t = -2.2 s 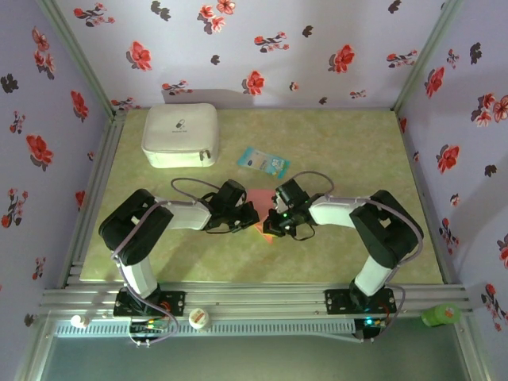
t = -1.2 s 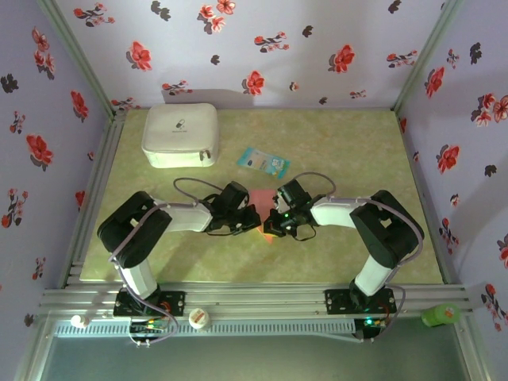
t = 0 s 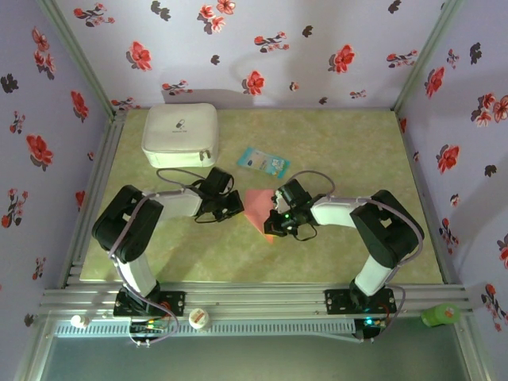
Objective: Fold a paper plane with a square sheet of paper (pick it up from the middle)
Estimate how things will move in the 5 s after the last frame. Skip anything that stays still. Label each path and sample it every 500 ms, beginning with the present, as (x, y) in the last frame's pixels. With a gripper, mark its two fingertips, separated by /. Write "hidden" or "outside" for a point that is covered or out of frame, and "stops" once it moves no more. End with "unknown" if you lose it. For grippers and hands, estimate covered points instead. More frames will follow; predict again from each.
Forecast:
robot's left gripper: (241, 209)/(242, 209) (260, 214)/(260, 214) (257, 219)/(257, 219) (257, 219)/(257, 219) (256, 218)/(256, 218) (256, 218)/(256, 217) (256, 218)/(256, 217) (256, 217)/(256, 217) (262, 221)/(263, 220) (261, 222)/(261, 222) (242, 213)/(244, 213)

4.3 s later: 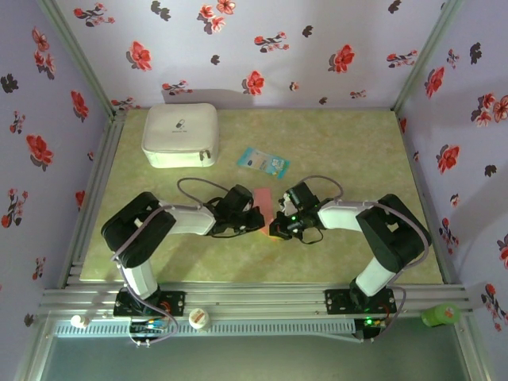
robot's left gripper: (263, 223)/(264, 223) (250, 216)/(251, 215) (232, 206)/(234, 205) (232, 204)/(236, 202) (230, 206)/(236, 203) (233, 208)/(240, 204) (235, 213)/(242, 209) (236, 214)/(243, 209) (238, 211)/(246, 205) (241, 210)/(248, 204) (245, 206)/(249, 203)
robot's right gripper: (270, 235)/(270, 235) (270, 234)/(270, 234) (270, 233)/(270, 234) (274, 219)/(278, 221) (275, 213)/(281, 215) (272, 213)/(278, 215) (269, 214)/(273, 216) (270, 213)/(271, 213) stops

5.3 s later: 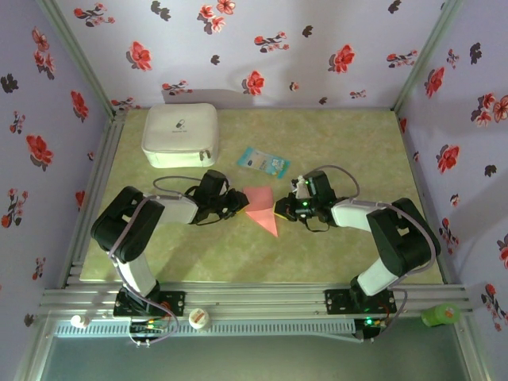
robot's left gripper: (246, 205)/(249, 203) (247, 204)/(247, 204) (246, 203)/(246, 202) (247, 204)/(247, 204) (247, 204)/(247, 204) (247, 204)/(247, 204) (243, 206)/(249, 200) (243, 198)/(251, 190) (241, 201)/(249, 192) (243, 198)/(245, 196) (245, 196)/(245, 196)
robot's right gripper: (273, 210)/(274, 211) (274, 211)/(276, 212) (287, 203)/(295, 204) (266, 227)/(273, 219) (267, 226)/(273, 217) (268, 223)/(274, 217) (269, 221)/(271, 218) stops

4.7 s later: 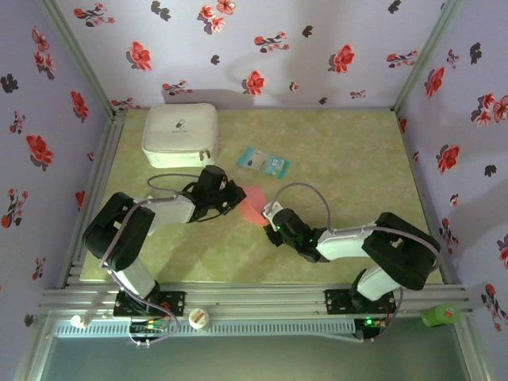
robot's left gripper: (245, 196)/(245, 195) (245, 197)/(245, 196) (245, 197)/(245, 196) (245, 197)/(246, 196) (245, 197)/(246, 196) (238, 194)/(243, 189) (237, 194)/(242, 190) (241, 195)/(243, 194) (244, 198)/(245, 197) (251, 198)/(251, 197) (256, 197)/(257, 197)
robot's right gripper: (269, 223)/(273, 219) (269, 226)/(274, 222) (267, 221)/(272, 218) (268, 223)/(272, 220) (269, 223)/(270, 222) (267, 222)/(268, 221) (263, 222)/(264, 222) stops

